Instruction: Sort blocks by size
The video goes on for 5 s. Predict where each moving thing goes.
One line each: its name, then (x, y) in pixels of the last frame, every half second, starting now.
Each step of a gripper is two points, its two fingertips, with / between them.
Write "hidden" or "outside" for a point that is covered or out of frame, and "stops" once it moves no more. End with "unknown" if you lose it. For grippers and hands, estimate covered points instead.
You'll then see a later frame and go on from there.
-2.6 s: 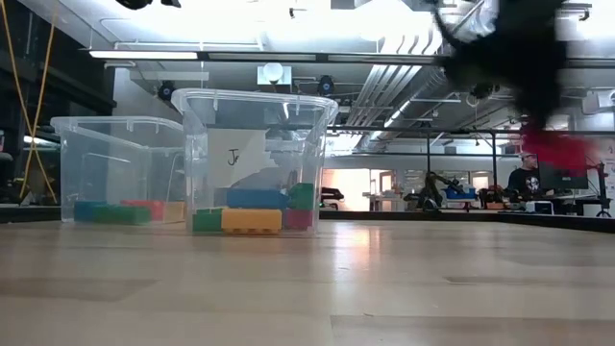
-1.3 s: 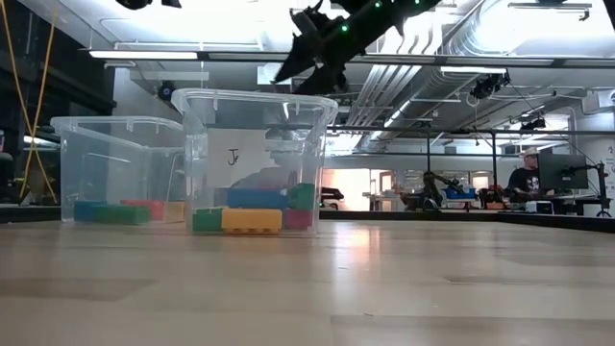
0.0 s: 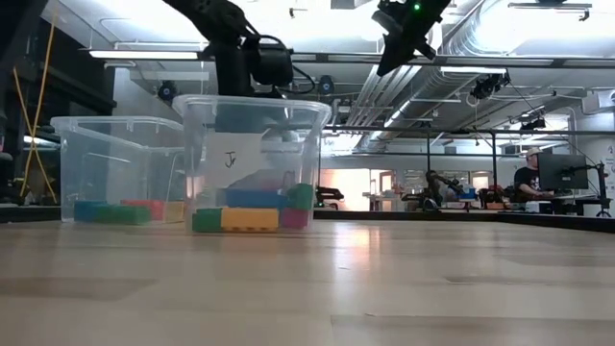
red block: (273, 193) (270, 194) (270, 194) (270, 194) (270, 194) (278, 194) (317, 194) (350, 195) stops
clear bin of blocks labelled Jr: (252, 163) (249, 171) (249, 172) (249, 172) (249, 172) (258, 172) (305, 173) (343, 173) stops
plain clear bin of blocks: (129, 170) (129, 170) (129, 170) (129, 170) (129, 170) (140, 171) (192, 172) (227, 173) stops
robot's left gripper: (242, 168)/(242, 168) (256, 155)/(256, 155) (267, 40)/(267, 40) (236, 19)/(236, 19) (217, 91)/(217, 91) (195, 154)/(195, 154) (249, 158)/(249, 158) (275, 123)/(275, 123) (237, 3)/(237, 3) (188, 38)/(188, 38) (183, 43)/(183, 43)
robot's right gripper: (378, 76)/(378, 76) (378, 77)/(378, 77) (378, 77)/(378, 77) (377, 77)/(377, 77) (377, 77)/(377, 77) (380, 78)/(380, 78) (384, 81)/(384, 81) (384, 81)/(384, 81) (381, 80)/(381, 80) (377, 52)/(377, 52) (429, 45)/(429, 45)

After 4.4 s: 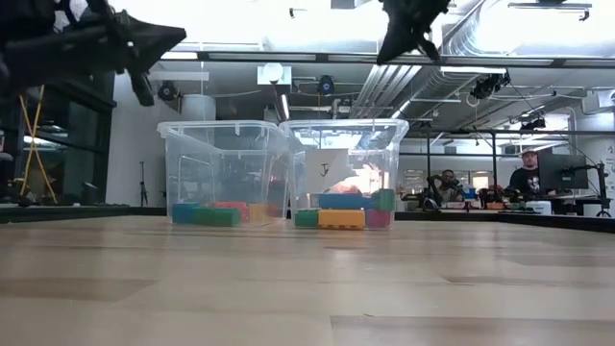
robot's left gripper: (188, 32)/(188, 32) (184, 44)/(184, 44) (184, 47)/(184, 47) (180, 42)/(180, 42) (154, 14)/(154, 14) (161, 88)/(161, 88) (160, 87)/(160, 87) stops
robot's right gripper: (377, 67)/(377, 67) (422, 37)/(422, 37) (413, 31)/(413, 31) (455, 53)/(455, 53) (462, 106)/(462, 107) (493, 143)/(492, 143) (492, 79)/(492, 80) (491, 87)/(490, 88) stops

